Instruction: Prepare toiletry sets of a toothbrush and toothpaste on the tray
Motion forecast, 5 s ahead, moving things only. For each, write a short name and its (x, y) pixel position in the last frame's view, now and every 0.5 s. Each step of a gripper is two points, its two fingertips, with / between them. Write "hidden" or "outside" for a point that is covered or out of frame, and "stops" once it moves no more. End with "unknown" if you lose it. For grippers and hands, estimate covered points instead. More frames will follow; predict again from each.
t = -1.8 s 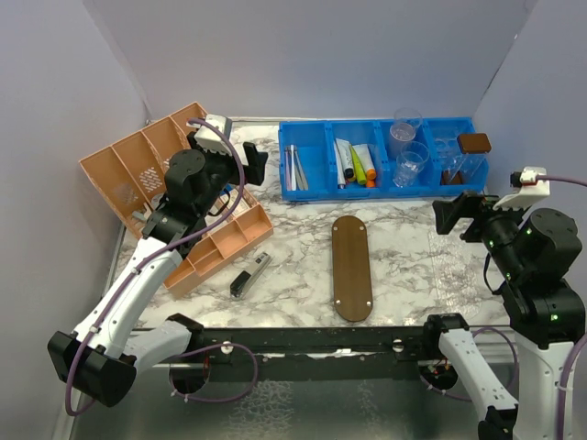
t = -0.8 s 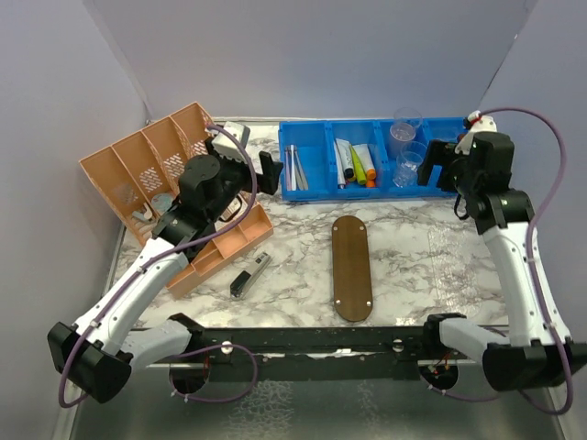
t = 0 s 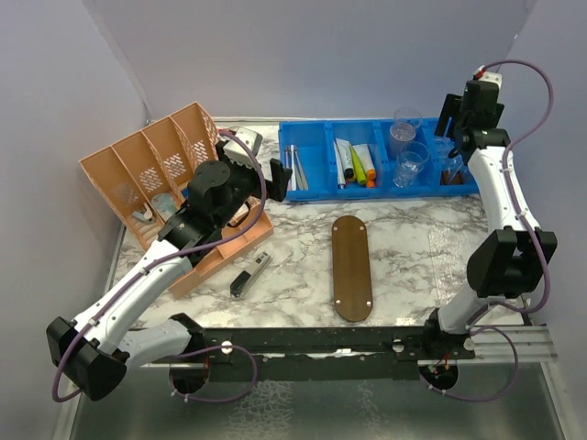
clear plastic cup: (405, 125) (405, 125) (405, 125) (405, 125) (404, 123) (405, 118) (410, 130) (402, 174) (376, 216) (356, 224) (351, 223)
robot's left gripper: (257, 157)/(291, 170) (258, 158)/(293, 170) (261, 159)/(295, 172) (262, 160)/(296, 173) (263, 161)/(297, 174) (264, 162)/(298, 175) (265, 163)/(299, 176) (267, 164)/(300, 176) (270, 167)/(303, 180) stops
robot's right gripper: (445, 126)/(475, 133) (444, 106)/(460, 109) (435, 122)/(448, 124) (425, 117)/(441, 119) (413, 115)/(427, 117) (420, 114)/(421, 114) (436, 100)/(438, 100) (416, 182)/(418, 182) (381, 211)/(382, 210) (367, 211)/(369, 210) (364, 213)/(366, 212)

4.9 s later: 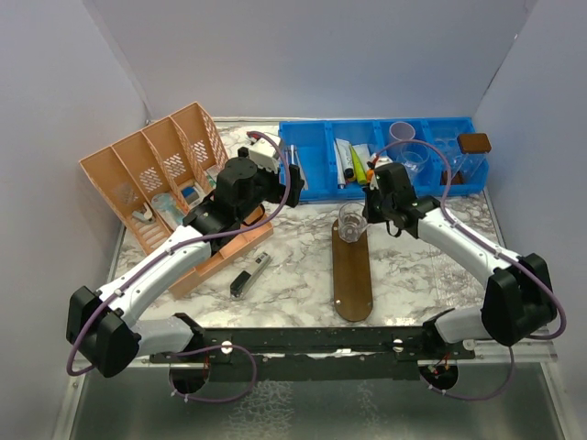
robot's right gripper: (364, 213)/(366, 212) (357, 215)/(367, 213) (376, 197)/(397, 195) (411, 182)/(429, 185) (431, 126)/(442, 134) (447, 130)/(454, 140) (437, 134)/(444, 143) (437, 132)/(444, 141) (437, 130)/(444, 140) (438, 138)/(442, 149) (438, 141)/(439, 144)

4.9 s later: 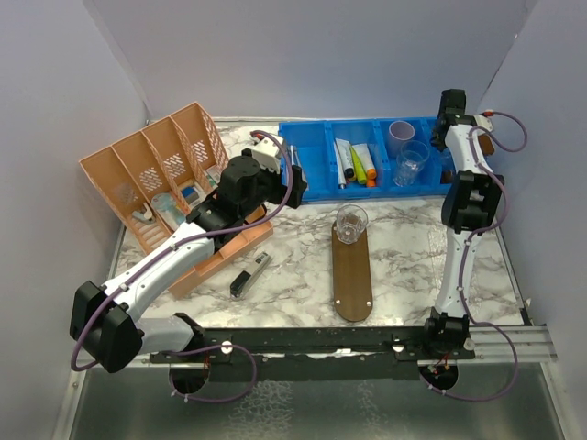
clear textured acrylic holder: (448, 148) (447, 136) (445, 117) (456, 73) (407, 136) (399, 211) (379, 252) (362, 261) (356, 263) stops
robot's right gripper: (438, 141)/(440, 145) (443, 136)/(444, 139) (451, 108)/(452, 110) (450, 76)/(452, 78) (412, 141)/(414, 141) (403, 216)/(405, 216) (387, 253)/(390, 253) (368, 260)/(371, 261) (358, 260)/(361, 261) stops

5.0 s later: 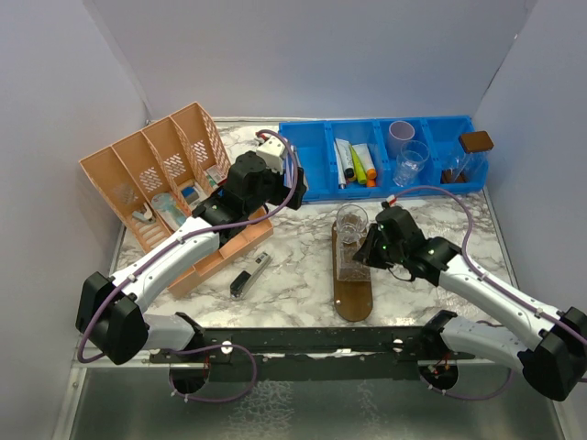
clear plastic cup: (411, 160) (411, 160) (411, 160) (411, 160) (411, 160) (411, 160) (411, 160) (413, 157) (412, 147) (393, 181) (368, 243)
robot's right gripper: (355, 257)/(358, 258) (354, 257)/(357, 258) (354, 256)/(359, 258) (357, 235)/(375, 237) (376, 201)/(403, 198) (418, 150)/(438, 155) (423, 153)/(434, 158) (426, 158)/(429, 159) (435, 136)/(437, 137) (418, 166)/(420, 165) (370, 225)/(371, 222)

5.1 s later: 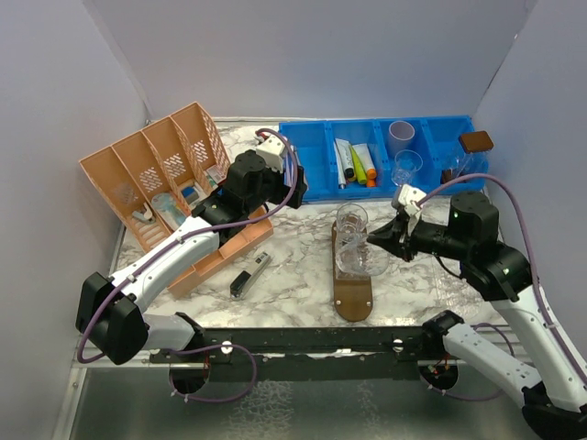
clear plastic cup: (362, 258) (366, 277) (366, 288) (360, 288) stops
robot's right gripper: (368, 237)/(369, 235) (360, 273)/(360, 271) (357, 275)/(357, 272) (351, 272)/(351, 269) (350, 275)/(350, 273) (349, 275)/(348, 272) (350, 275)/(349, 267) (363, 255)/(366, 244) (370, 224)/(396, 206) (353, 188)/(374, 183) (344, 148)/(361, 146)

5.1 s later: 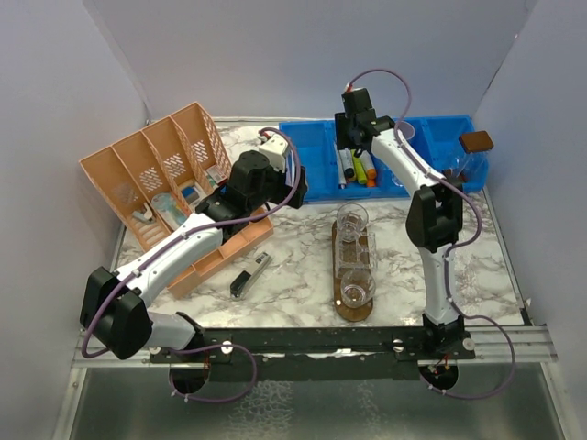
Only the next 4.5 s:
green toothpaste tube: (358, 165) (358, 165) (358, 165) (351, 173) (344, 180) (336, 185) (326, 179) (325, 180) (334, 193) (347, 214)
robot's left gripper: (276, 177)/(307, 188) (276, 177)/(307, 188) (276, 177)/(307, 188) (276, 177)/(307, 188) (282, 179)/(311, 191) (319, 191)/(339, 202) (321, 201)/(334, 207) (320, 201)/(327, 205) (328, 213)/(334, 221) (333, 229)/(337, 239)
robot's right gripper: (343, 144)/(360, 142) (342, 145)/(355, 143) (347, 146)/(355, 144) (352, 145)/(353, 145) (369, 111)/(370, 110) (329, 163)/(330, 163) (331, 156)/(332, 157) (336, 164)/(346, 168) (346, 189)/(370, 185) (355, 209)/(372, 205)

